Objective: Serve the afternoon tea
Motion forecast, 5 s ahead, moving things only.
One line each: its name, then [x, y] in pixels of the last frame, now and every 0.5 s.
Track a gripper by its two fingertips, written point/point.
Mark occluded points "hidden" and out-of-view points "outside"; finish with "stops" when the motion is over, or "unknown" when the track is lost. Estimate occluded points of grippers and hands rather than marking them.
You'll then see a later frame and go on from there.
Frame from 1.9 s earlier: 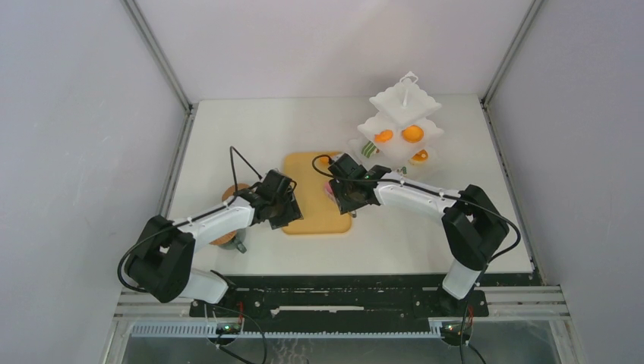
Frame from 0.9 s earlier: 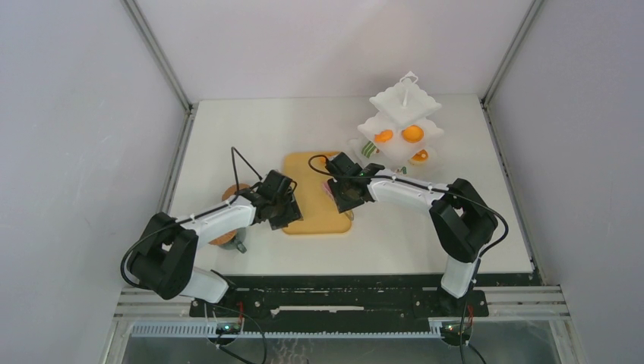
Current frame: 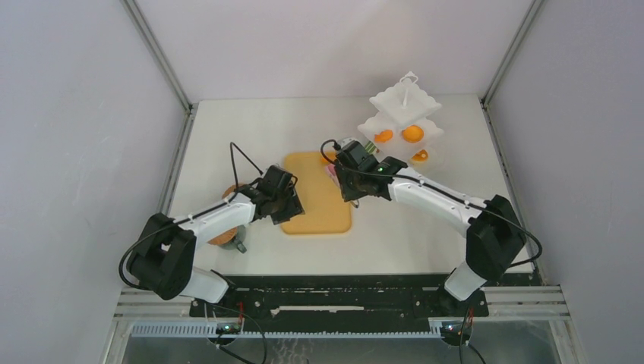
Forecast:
pink-tipped metal tongs: [343, 185] [349, 145] [374, 123] [380, 121] [385, 119] [388, 119] [388, 119] [374, 134] [348, 160] [325, 182] [325, 182]
pink round cookie: hidden [339, 119] [368, 97] [374, 97] [381, 98] hidden hidden hidden hidden [383, 102] [383, 102]
left gripper: [286, 218]/[297, 213] [287, 216]/[299, 211] [287, 215]/[299, 210] [287, 214]/[299, 209] [287, 214]/[299, 208] [287, 213]/[299, 207] [288, 212]/[300, 206] [288, 210]/[300, 204] [287, 209]/[299, 201] stops
right gripper: [343, 196]/[355, 190] [351, 163]/[364, 158] [372, 143]/[385, 139] [376, 138]/[390, 135] [381, 134]/[394, 131] [382, 132]/[397, 130] [382, 132]/[398, 130] [369, 144]/[386, 141] [346, 167]/[363, 161] [325, 187]/[343, 178] [326, 182]/[343, 174]

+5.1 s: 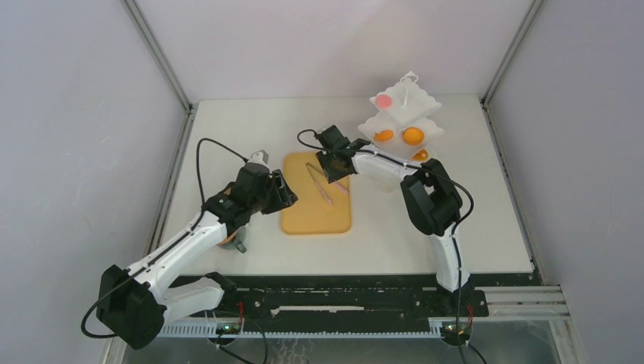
pink-tipped metal tongs: [325, 182] [324, 182] [322, 186] [330, 202] [365, 219] [365, 222] [364, 222] [364, 222] [364, 222] [362, 219] [360, 216]
left gripper: [285, 207]/[296, 199] [283, 207]/[294, 198] [281, 208]/[292, 198] [278, 211]/[288, 198] [275, 214]/[285, 202] [275, 214]/[285, 203] [275, 213]/[285, 202] [275, 212]/[285, 200] stops
right gripper: [327, 181]/[343, 173] [327, 184]/[343, 177] [325, 191]/[341, 185] [329, 210]/[345, 204] [364, 233]/[373, 221] [363, 233]/[373, 222] [358, 229]/[368, 218] [356, 227]/[367, 216] [355, 224]/[365, 213] [358, 220]/[368, 208] [360, 215]/[370, 203]

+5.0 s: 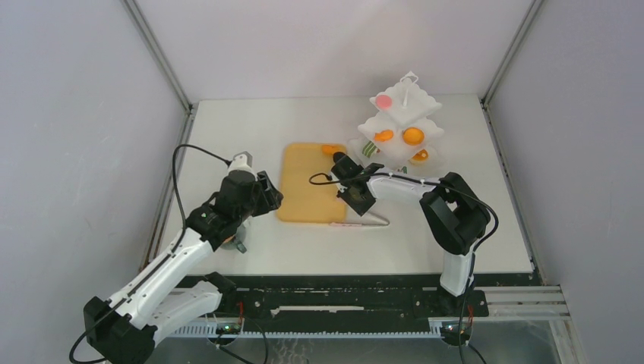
yellow tray: [313, 183] [313, 175] [313, 170] stops
pink-tipped metal tongs: [360, 216] [358, 214] [344, 204] [322, 186] [324, 187] [325, 187] [326, 184] [328, 180] [332, 172] [340, 156] [344, 160]
black sandwich cookie: [339, 158] [337, 150] [336, 145] hidden hidden hidden hidden hidden hidden hidden [337, 143]
right gripper: [360, 214]/[370, 203] [361, 214]/[372, 203] [348, 204]/[361, 193] [321, 185]/[336, 176] [321, 187]/[337, 178] [323, 193]/[337, 184] [324, 192]/[339, 183] [326, 188]/[340, 180] [329, 180]/[343, 173] [337, 164]/[351, 159] [340, 170]/[354, 166]

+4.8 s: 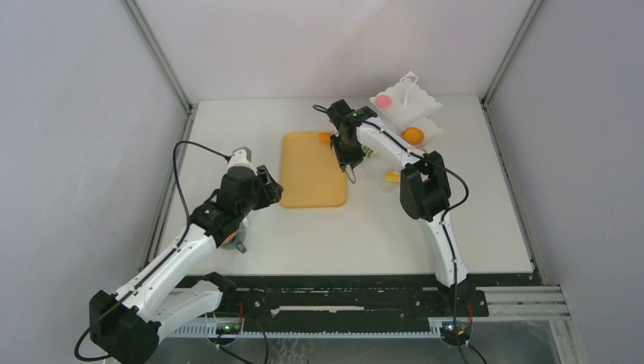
yellow tray: [313, 170] [313, 170] [313, 170] [314, 170] [314, 170] [315, 171] [314, 176] [313, 181] [314, 184] stops
pink-tipped metal tongs: [344, 160] [343, 161] [342, 167] [341, 162] [343, 165] [344, 167] [343, 171] [343, 164] [336, 175] [333, 184] [334, 185]
orange fish-shaped pastry: [326, 138] [326, 138] [326, 138] [326, 138] [326, 138] [326, 138] [323, 142] [320, 146] [319, 148] stops
left gripper: [275, 202]/[283, 188] [276, 201]/[284, 188] [280, 207]/[288, 196] [281, 209]/[290, 202] [284, 205]/[293, 200] [285, 207]/[295, 203] [285, 213]/[296, 210] [285, 220]/[296, 217] [285, 224]/[296, 221] [284, 228]/[295, 225] [284, 230]/[295, 227]
right gripper: [341, 169]/[354, 165] [339, 173]/[353, 169] [339, 179]/[352, 176] [338, 173]/[351, 171] [339, 175]/[352, 174] [340, 178]/[352, 177] [339, 181]/[351, 179] [338, 171]/[351, 170] [331, 183]/[344, 181] [327, 194]/[341, 192] [329, 196]/[342, 195]

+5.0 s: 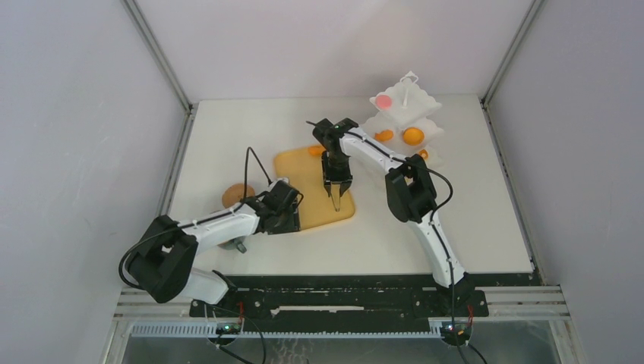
pink-tipped metal tongs: [334, 185] [334, 180] [335, 176] [335, 178] [334, 180] [337, 177] [342, 179] [355, 183] [376, 176] [389, 168] [411, 156]
black sandwich cookie: hidden hidden [329, 152] [330, 154] [330, 156] [333, 153] [338, 152] [347, 158] [371, 146] [383, 133] [409, 120]
left gripper: [284, 230]/[295, 227] [283, 232]/[294, 229] [282, 235]/[293, 232] [280, 238]/[292, 235] [280, 238]/[292, 235] [278, 240]/[291, 237] [279, 237]/[294, 233] [284, 228]/[299, 224] [287, 222]/[302, 218] [289, 219]/[304, 216] [290, 217]/[305, 214]
right gripper: [329, 196]/[342, 195] [327, 190]/[341, 190] [327, 186]/[341, 186] [328, 186]/[342, 186] [328, 189]/[341, 188] [333, 187]/[345, 186] [338, 188]/[351, 187] [351, 191]/[364, 189] [373, 182]/[387, 181] [385, 173]/[400, 173] [406, 160]/[420, 160]

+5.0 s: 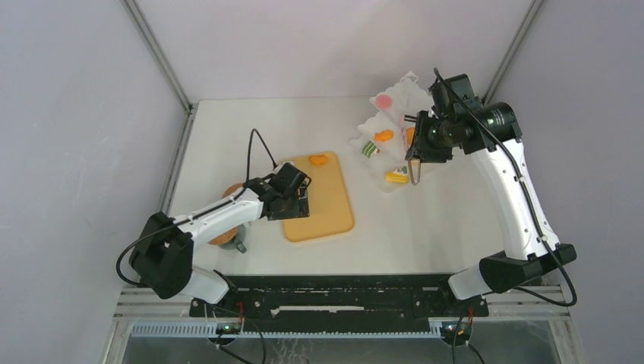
pink-tipped metal tongs: [413, 155] [415, 141] [417, 128] [417, 126] [418, 127] [419, 128] [419, 128] [419, 129] [418, 129] [418, 130] [418, 136]
black sandwich cookie: [411, 119] [415, 109] [419, 100] [419, 100] [417, 103] [417, 105] stops
right gripper: [408, 159]/[422, 159] [411, 148]/[424, 148] [414, 137]/[427, 137] [413, 134]/[427, 135] [413, 134]/[428, 135] [413, 134]/[429, 136] [413, 134]/[429, 136] [413, 135]/[430, 137] [413, 135]/[429, 137] [413, 135]/[429, 137] [413, 140]/[430, 142]

